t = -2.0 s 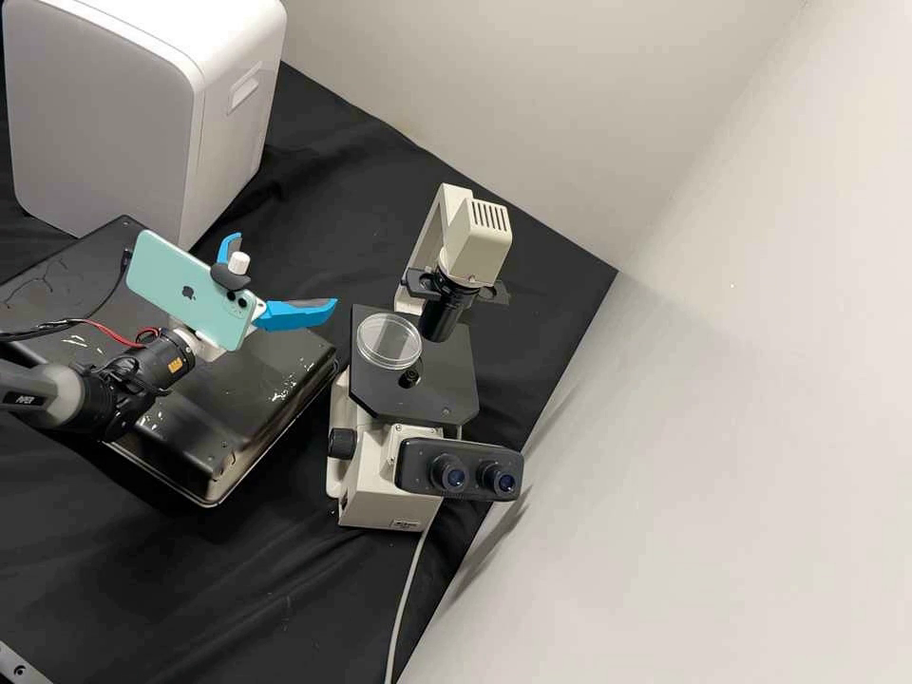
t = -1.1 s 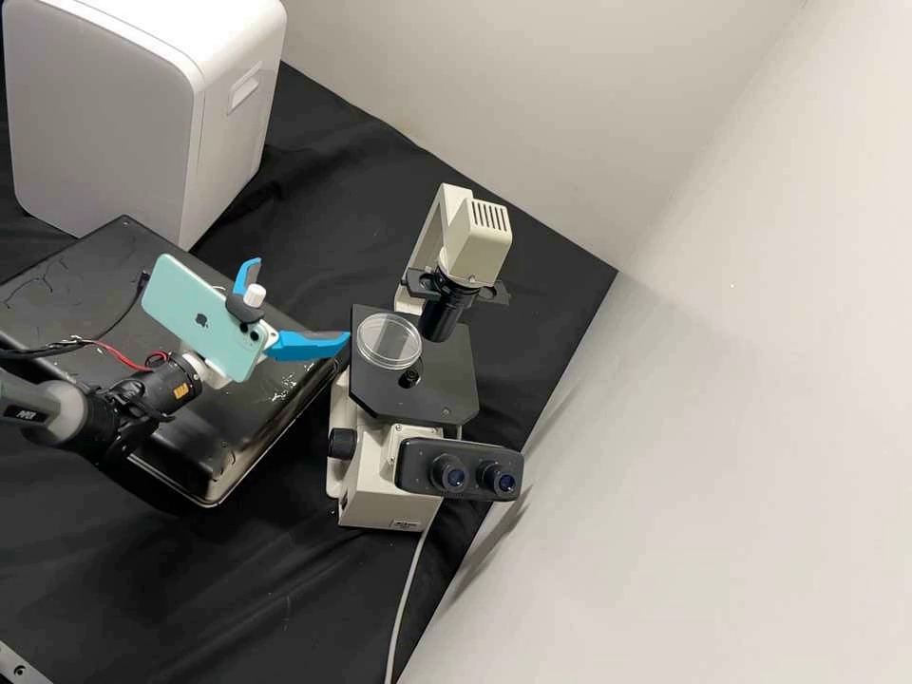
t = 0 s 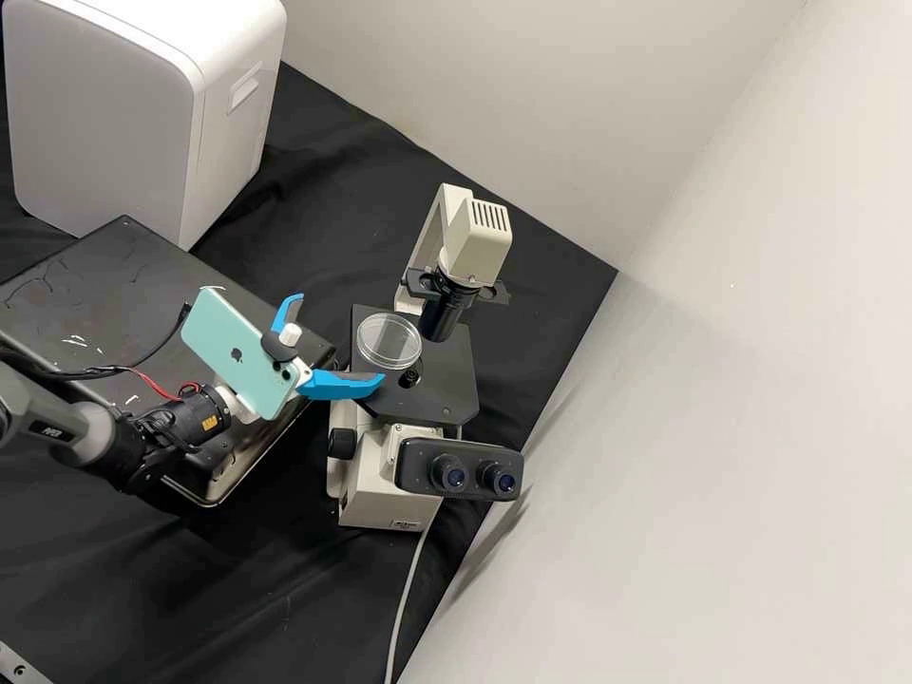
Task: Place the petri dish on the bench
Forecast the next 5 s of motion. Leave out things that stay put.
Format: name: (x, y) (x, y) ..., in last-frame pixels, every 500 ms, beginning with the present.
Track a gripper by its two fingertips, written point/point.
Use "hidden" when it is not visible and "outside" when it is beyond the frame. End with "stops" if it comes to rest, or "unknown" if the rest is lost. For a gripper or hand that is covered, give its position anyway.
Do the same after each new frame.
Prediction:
clear petri dish: (389, 341) (389, 341) (389, 341) (392, 341) (398, 343) (405, 344) (406, 345) (406, 345) (404, 339) (401, 331) (399, 325)
blue two-finger gripper: (302, 295)/(383, 375) (314, 300)/(396, 379) (326, 305)/(408, 384) (341, 310)/(419, 390) (358, 314)/(430, 398) (375, 318)/(441, 407) (379, 313)/(443, 398) (378, 310)/(441, 393) (365, 301)/(434, 378) (349, 291)/(426, 360) (337, 283)/(420, 346)

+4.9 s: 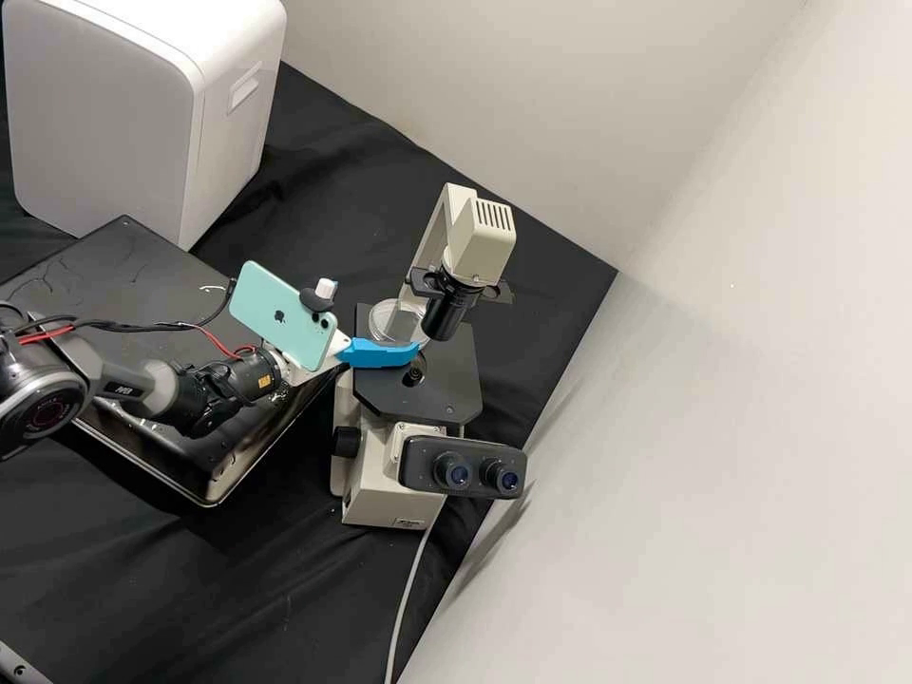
blue two-finger gripper: (336, 282)/(419, 345) (341, 287)/(422, 352) (351, 289)/(431, 354) (361, 283)/(440, 347) (361, 282)/(441, 345) (361, 279)/(444, 342) (362, 279)/(442, 341) (365, 281)/(438, 339) (366, 281)/(432, 335) (368, 281)/(425, 327) (368, 281)/(425, 323)

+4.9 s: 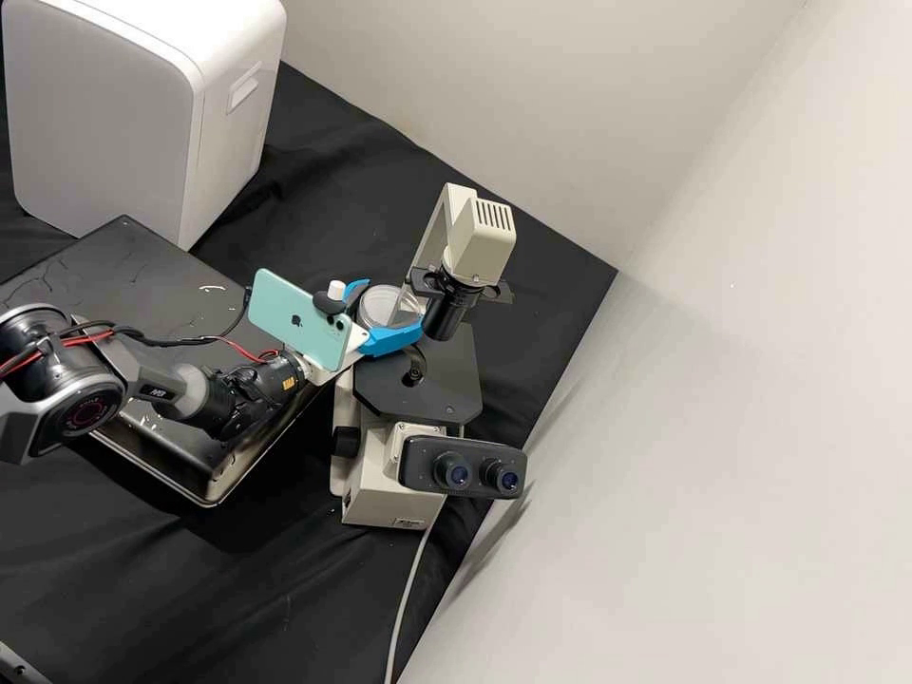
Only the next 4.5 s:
clear petri dish: (389, 311) (389, 311) (377, 319) (364, 327) (310, 320) (269, 300) (250, 306) (248, 320) (249, 330) (249, 333)
blue two-finger gripper: (368, 281)/(425, 323) (368, 281)/(425, 323) (357, 287)/(412, 332) (347, 293)/(400, 342) (291, 287)/(347, 332) (247, 268)/(308, 309) (227, 275)/(289, 314) (225, 289)/(286, 328) (223, 298)/(288, 338) (218, 299)/(291, 342)

